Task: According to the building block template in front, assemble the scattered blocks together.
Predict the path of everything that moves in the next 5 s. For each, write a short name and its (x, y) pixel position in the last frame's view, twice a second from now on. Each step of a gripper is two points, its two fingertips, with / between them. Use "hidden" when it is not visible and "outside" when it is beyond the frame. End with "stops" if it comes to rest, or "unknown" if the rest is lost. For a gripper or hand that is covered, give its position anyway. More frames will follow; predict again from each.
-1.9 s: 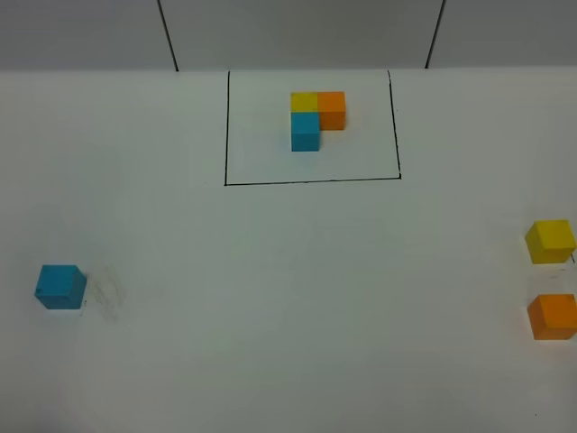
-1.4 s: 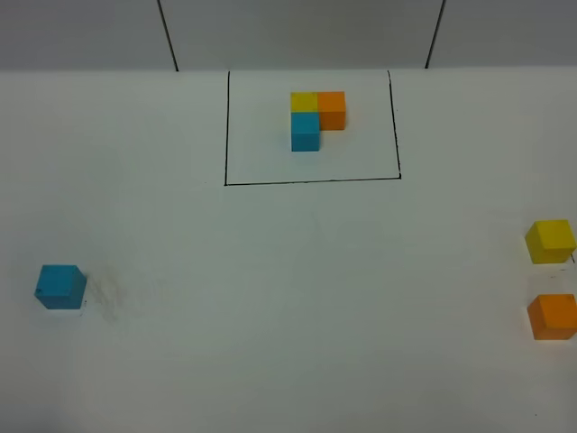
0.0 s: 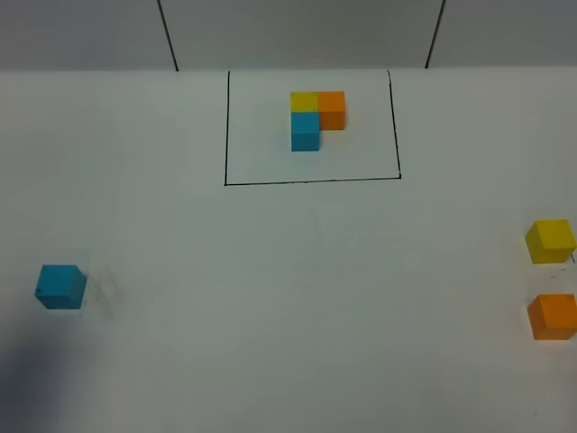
blue block: (60, 287) (60, 287) (60, 287) (60, 287) (66, 279) (119, 270) (224, 276) (316, 282) stops
left gripper: outside (36, 244)/(0, 254) (78, 266)/(5, 274) (87, 277)/(15, 285) (92, 280)/(34, 280) (133, 284)/(102, 265) (227, 303)/(215, 266) (311, 321)/(315, 268) (318, 321)/(314, 269) (238, 237)/(225, 194) outside

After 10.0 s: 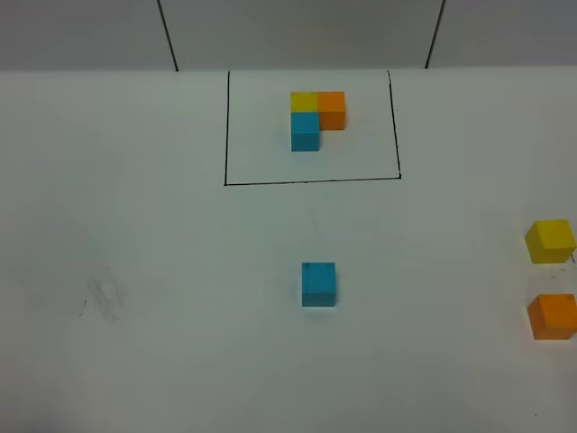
yellow block: (551, 241) (551, 241) (551, 241) (551, 241) (542, 238) (490, 221) (437, 203) (384, 191) (331, 216) (316, 233) (319, 246)
right gripper: outside outside (572, 226)/(575, 229) (543, 225)/(575, 228) (516, 231)/(568, 235) (465, 216)/(515, 219) (413, 202)/(461, 204) (362, 192)/(407, 193) (309, 218)/(352, 218) (295, 236)/(338, 234) (298, 250)/(340, 247)

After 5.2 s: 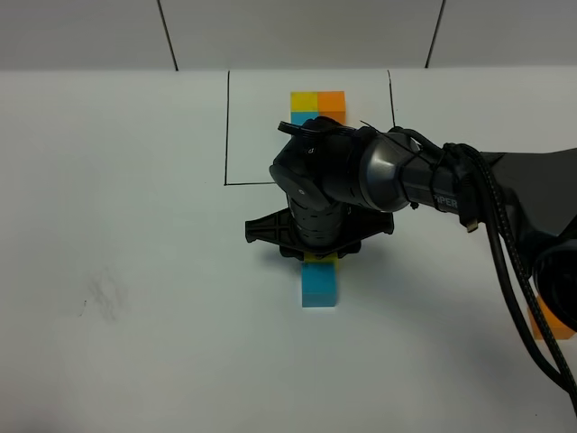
orange block: (553, 317) (553, 317) (553, 317) (553, 317) (553, 317) (553, 317) (553, 317) (553, 317) (553, 317) (538, 307) (497, 280)
right gripper: (299, 254)/(342, 252) (298, 260)/(341, 258) (295, 260)/(336, 258) (283, 210)/(345, 197) (371, 123)/(431, 105) outside outside (552, 294)/(575, 298) (532, 309)/(575, 312) (513, 314)/(559, 309) (485, 300)/(511, 276)

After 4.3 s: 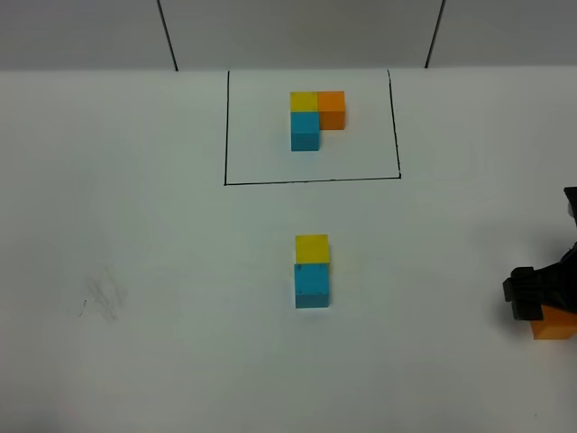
orange block: (553, 317) (511, 290) (470, 263) (431, 241) (399, 244) (366, 246) (346, 251) stops
right gripper: (524, 318)/(575, 320) (495, 305)/(528, 288) (467, 291)/(480, 255) (437, 281)/(434, 229) (407, 281)/(402, 230) (376, 281)/(369, 231) (357, 285)/(350, 235) (356, 289)/(349, 240) (358, 242)/(368, 201) outside outside

